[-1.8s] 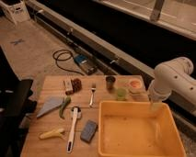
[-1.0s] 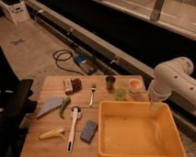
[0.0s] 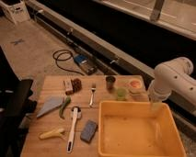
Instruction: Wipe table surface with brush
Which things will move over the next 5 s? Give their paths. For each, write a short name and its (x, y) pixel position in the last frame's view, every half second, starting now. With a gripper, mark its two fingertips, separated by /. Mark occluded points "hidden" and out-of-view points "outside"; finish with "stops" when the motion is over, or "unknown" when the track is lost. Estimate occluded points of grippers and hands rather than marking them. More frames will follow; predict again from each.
robot's right gripper: (152, 112)/(147, 93) (153, 111)/(147, 93) (141, 110)/(130, 93) (129, 112)/(115, 96) (129, 108)/(115, 92) (113, 102)/(97, 90) (95, 108)/(79, 99) (94, 109)/(79, 99) (87, 111)/(71, 103) (79, 119)/(62, 114) (81, 123)/(64, 120)

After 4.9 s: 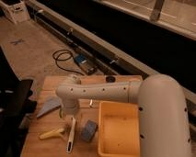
white dish brush: (73, 127) (73, 128) (74, 128) (75, 125) (72, 123) (69, 129) (75, 130) (75, 121) (72, 121) (72, 130) (78, 131)
robot's right gripper: (80, 123)/(63, 120) (83, 125)/(69, 122) (77, 124)/(74, 123) (79, 120)/(78, 120) (73, 119)/(72, 119) (71, 127)/(70, 126) (78, 125)/(77, 125) (77, 116)/(76, 116) (75, 116)/(74, 116) (73, 126)/(72, 126) (82, 129)/(81, 128)

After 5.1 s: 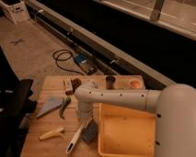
white dish brush: (80, 131) (75, 126) (72, 124) (73, 131) (77, 125) (72, 122) (70, 130) (72, 128) (71, 119) (66, 124) (67, 132)
robot's right gripper: (82, 128)/(81, 127) (82, 118)/(81, 118) (73, 120)/(72, 119) (76, 129)/(74, 129) (81, 123)/(80, 122) (75, 117)/(73, 116) (71, 128)/(70, 127) (77, 127)/(75, 127) (74, 115)/(73, 115) (68, 118)/(67, 117) (70, 130)/(68, 129)

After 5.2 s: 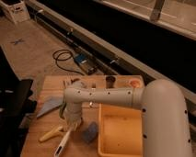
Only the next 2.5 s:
white dish brush: (69, 134) (73, 123) (62, 124) (60, 128) (67, 126) (77, 121)
robot's right gripper: (72, 130)/(70, 129) (78, 119)/(77, 118) (65, 118)/(64, 117) (59, 125)/(58, 125) (75, 125)/(73, 124) (80, 118)/(79, 117)

